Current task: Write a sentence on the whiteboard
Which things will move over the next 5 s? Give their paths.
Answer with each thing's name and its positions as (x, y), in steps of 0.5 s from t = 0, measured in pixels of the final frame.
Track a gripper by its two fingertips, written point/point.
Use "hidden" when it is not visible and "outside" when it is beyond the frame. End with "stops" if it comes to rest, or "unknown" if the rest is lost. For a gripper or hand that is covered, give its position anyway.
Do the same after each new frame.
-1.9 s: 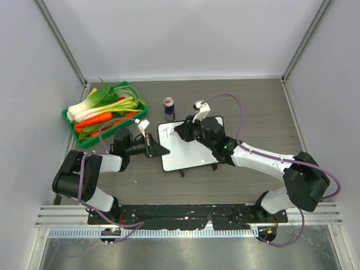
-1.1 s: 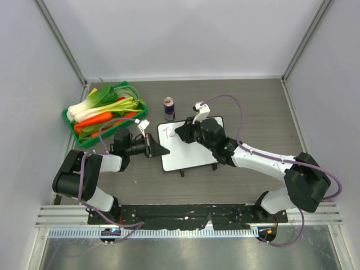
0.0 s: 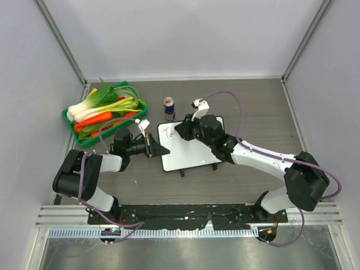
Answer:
white marker with pink ink: (177, 127) (181, 124) (182, 124) (181, 125) (179, 129) (181, 129) (181, 128) (183, 126) (183, 118) (182, 120) (182, 124)
robot's right gripper: (176, 127)/(178, 126) (180, 123)/(182, 123) (182, 124)/(184, 123) (180, 124)/(183, 124) (179, 128)/(182, 127) (181, 128)/(183, 127) (181, 127)/(183, 127) (183, 125)/(185, 125) (182, 117)/(185, 117) (182, 120)/(184, 120) (182, 123)/(184, 123)

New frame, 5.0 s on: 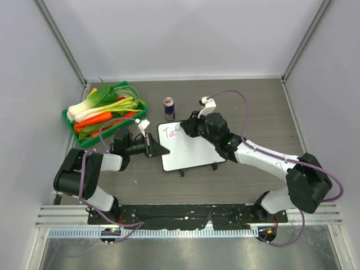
white marker with pink ink: (182, 124) (183, 127) (185, 127) (187, 125) (186, 125) (186, 126) (185, 127) (187, 124) (187, 126) (188, 127) (190, 123)
robot's right gripper: (182, 123)/(184, 123) (183, 127)/(185, 126) (184, 128)/(186, 127) (186, 124)/(189, 124) (185, 124)/(187, 124) (184, 128)/(186, 127) (185, 126)/(188, 126) (187, 123)/(189, 123) (187, 126)/(189, 126) (188, 127)/(190, 127) (190, 122)/(192, 122)

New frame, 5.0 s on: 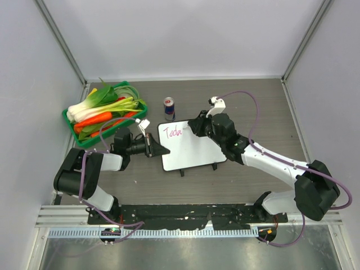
white marker with pink ink: (190, 123) (190, 123) (189, 125) (191, 125) (192, 123) (193, 123) (193, 125) (192, 124) (191, 124) (191, 126) (190, 131)
robot's right gripper: (190, 122)/(192, 122) (189, 123)/(191, 123) (189, 124)/(192, 124) (191, 127)/(193, 127) (191, 123)/(194, 123) (193, 122)/(195, 122) (192, 125)/(195, 125) (192, 124)/(194, 124) (192, 123)/(194, 123) (191, 126)/(193, 126) (190, 130)/(192, 130)

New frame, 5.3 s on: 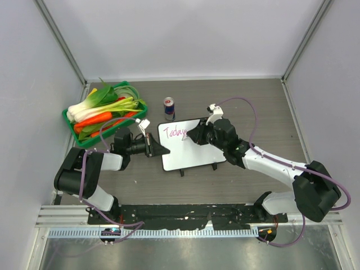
white marker with pink ink: (189, 133) (194, 127) (197, 122) (197, 122) (198, 121) (198, 123) (198, 126) (197, 128) (196, 126) (204, 120) (206, 121)
robot's right gripper: (188, 133)/(190, 132) (193, 124)/(195, 124) (196, 121)/(198, 121) (197, 121)/(199, 121) (197, 120)/(200, 121) (196, 123)/(198, 123) (197, 125)/(200, 125) (197, 127)/(199, 127) (196, 126)/(198, 126) (204, 119)/(206, 119) (206, 121)/(208, 121)

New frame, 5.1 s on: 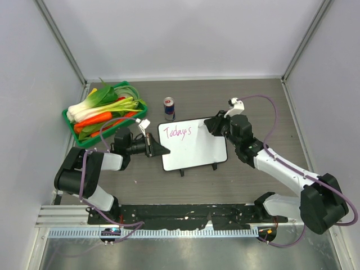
white marker with pink ink: (206, 121) (205, 122) (205, 123) (205, 124) (205, 125) (206, 125) (207, 124) (207, 125) (208, 125) (213, 125) (217, 127)
robot's right gripper: (206, 121)/(208, 121) (206, 122)/(208, 122) (203, 123)/(206, 123) (203, 125)/(206, 125) (205, 125)/(207, 126) (206, 124)/(209, 124) (207, 122)/(209, 123) (207, 123)/(209, 123) (207, 125)/(209, 125) (211, 126)/(213, 126) (219, 124)/(221, 125)

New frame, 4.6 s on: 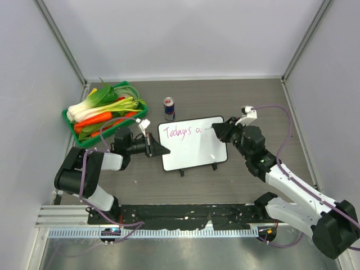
white marker with pink ink: (214, 125) (218, 127) (217, 129) (216, 130) (215, 131) (216, 131) (217, 130) (212, 130) (202, 133) (195, 135) (194, 134)
robot's right gripper: (214, 124)/(216, 124) (219, 126)/(221, 126) (216, 128)/(219, 128) (216, 129)/(219, 129) (216, 130)/(218, 130) (216, 130)/(218, 130) (216, 130)/(219, 130) (213, 126)/(216, 126) (198, 134)/(201, 133) (193, 132)/(196, 132) (193, 132)/(196, 132)

